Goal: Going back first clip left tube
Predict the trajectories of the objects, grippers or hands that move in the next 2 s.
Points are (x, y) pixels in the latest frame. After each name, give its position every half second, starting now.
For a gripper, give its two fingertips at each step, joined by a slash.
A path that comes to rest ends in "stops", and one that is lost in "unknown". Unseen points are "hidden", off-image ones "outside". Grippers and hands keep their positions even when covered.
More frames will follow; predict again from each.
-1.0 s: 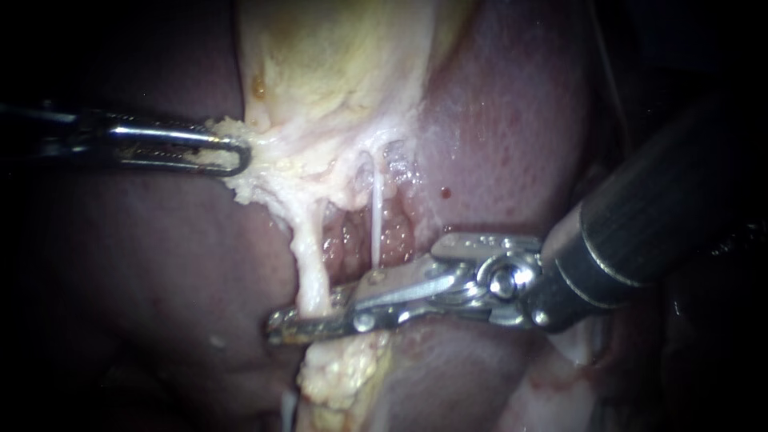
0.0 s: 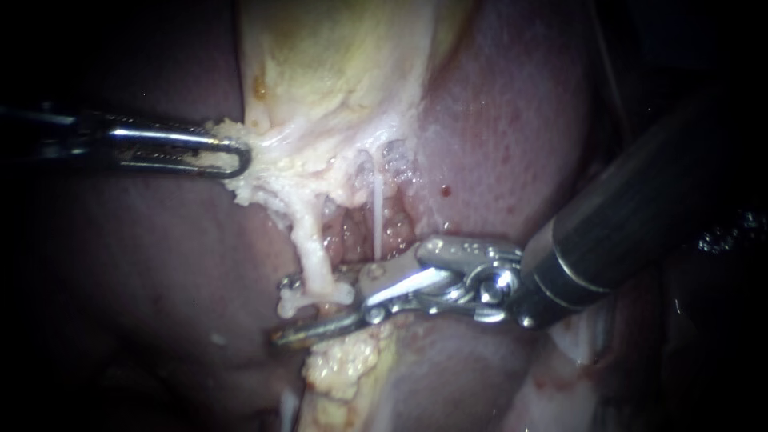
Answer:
right gripper: (282, 286)/(271, 340) (303, 268)/(298, 328) (365, 239)/(361, 307) (427, 214)/(426, 286) (440, 216)/(439, 288)

